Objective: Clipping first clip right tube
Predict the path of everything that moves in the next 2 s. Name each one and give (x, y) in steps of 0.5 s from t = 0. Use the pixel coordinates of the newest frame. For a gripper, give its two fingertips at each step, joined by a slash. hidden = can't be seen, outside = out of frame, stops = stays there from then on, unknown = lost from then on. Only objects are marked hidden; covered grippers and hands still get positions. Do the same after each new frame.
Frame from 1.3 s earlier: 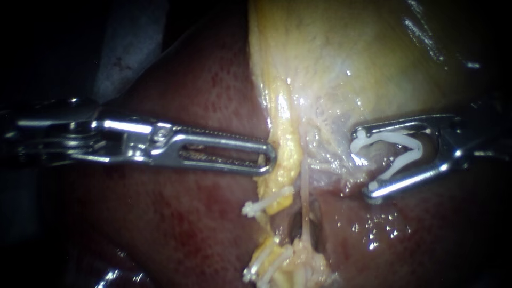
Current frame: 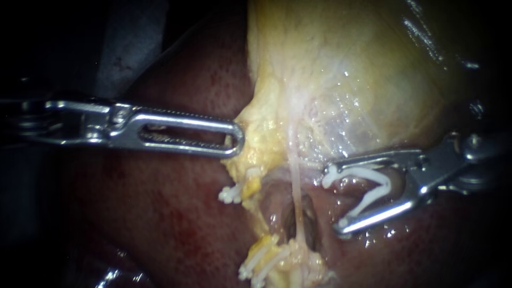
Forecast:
white polymer clip: (358, 193) (339, 214) (328, 217) (317, 219) (307, 221)
right gripper: (326, 168)/(338, 232) (310, 192)/(321, 251) (302, 197)/(309, 251) (292, 199)/(297, 250) (282, 202)/(287, 251)

